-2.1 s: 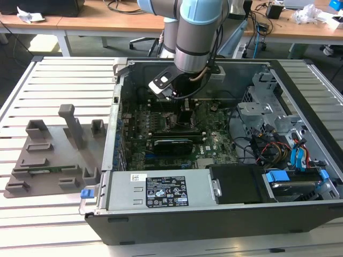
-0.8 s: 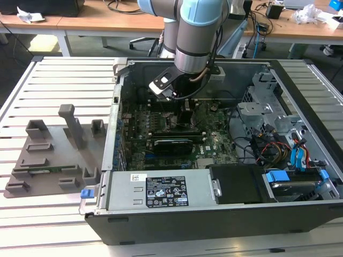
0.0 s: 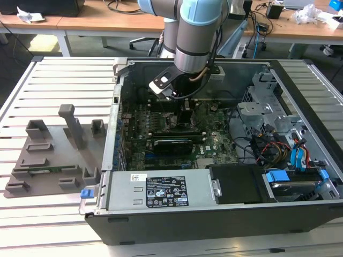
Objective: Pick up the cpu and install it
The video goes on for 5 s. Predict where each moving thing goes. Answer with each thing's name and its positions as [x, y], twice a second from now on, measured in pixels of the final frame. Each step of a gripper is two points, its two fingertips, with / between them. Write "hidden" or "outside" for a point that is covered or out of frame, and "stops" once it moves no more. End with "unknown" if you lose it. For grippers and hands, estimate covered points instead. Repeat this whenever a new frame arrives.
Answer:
gripper: [179, 128]/[177, 115] [179, 128]/[177, 115] [179, 127]/[177, 115] [179, 126]/[177, 114] [179, 124]/[177, 114] [178, 121]/[178, 117] [178, 120]/[178, 120] [178, 122]/[178, 121] [181, 122]/[181, 121] [183, 118]/[183, 118] [184, 113]/[184, 113]

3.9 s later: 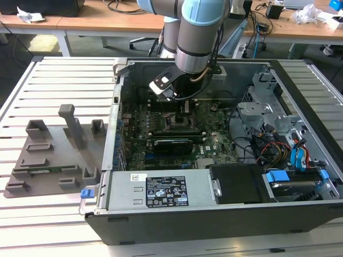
gripper: [180, 122]/[179, 122] [183, 119]/[183, 119] [184, 114]/[184, 114] [184, 110]/[184, 110] [184, 108]/[184, 108] [185, 105]/[185, 105] [185, 101]/[185, 100] [186, 97]/[186, 97] [187, 93]/[187, 93] [187, 89]/[187, 89] [187, 89]/[187, 88]

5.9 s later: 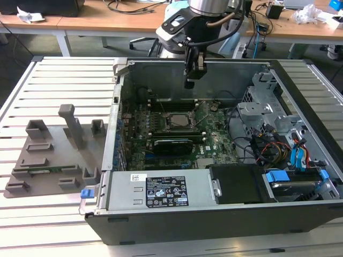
gripper: [188, 88]/[188, 88] [192, 88]/[192, 88] [196, 88]/[196, 88] [203, 88]/[203, 88] [208, 88]/[207, 88] [212, 89]/[212, 89] [213, 91]/[213, 91] [214, 94]/[214, 94] [215, 97]/[215, 97] [216, 99]/[216, 98] [216, 102]/[216, 102]

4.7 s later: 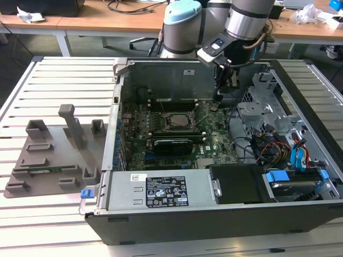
metal CPU socket retention frame: [199, 114] [199, 114] [199, 114] [199, 114] [199, 113] [199, 113] [198, 113] [197, 112] [195, 112] [194, 112] [191, 111]
gripper: [216, 100]/[216, 99] [216, 104]/[216, 104] [214, 106]/[214, 106] [213, 106]/[213, 106] [211, 109]/[211, 108] [209, 109]/[209, 109] [208, 109]/[208, 109] [205, 109]/[205, 109] [203, 109]/[203, 109] [200, 109]/[200, 109] [197, 109]/[197, 109]

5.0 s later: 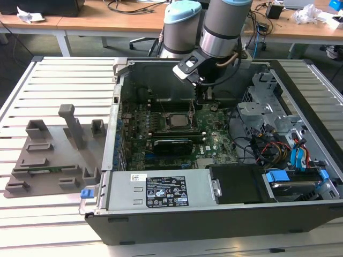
metal CPU socket retention frame: [191, 111] [183, 118] [180, 120] stops
gripper: [197, 109]/[197, 109] [195, 109]/[195, 109] [193, 109]/[193, 109] [190, 109]/[190, 109] [186, 110]/[186, 110] [181, 113]/[181, 113] [173, 116]/[173, 116] [170, 118]/[170, 118] [170, 119]/[170, 119] [177, 115]/[177, 115] [178, 105]/[178, 105]

